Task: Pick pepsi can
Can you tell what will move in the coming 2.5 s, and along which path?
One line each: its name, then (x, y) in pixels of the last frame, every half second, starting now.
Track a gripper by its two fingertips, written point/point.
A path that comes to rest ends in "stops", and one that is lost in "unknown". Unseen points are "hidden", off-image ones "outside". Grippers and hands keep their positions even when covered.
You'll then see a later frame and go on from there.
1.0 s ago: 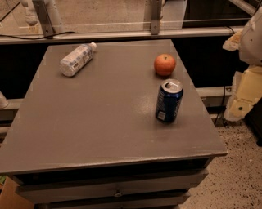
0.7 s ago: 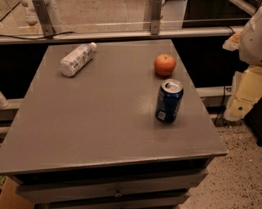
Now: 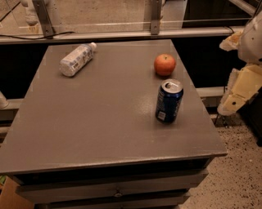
robot gripper: (221, 46)/(221, 111) (212, 58)/(213, 113) (199, 71)/(204, 123) (185, 83)/(193, 133) (169, 91)/(176, 139) (157, 94)/(159, 130)

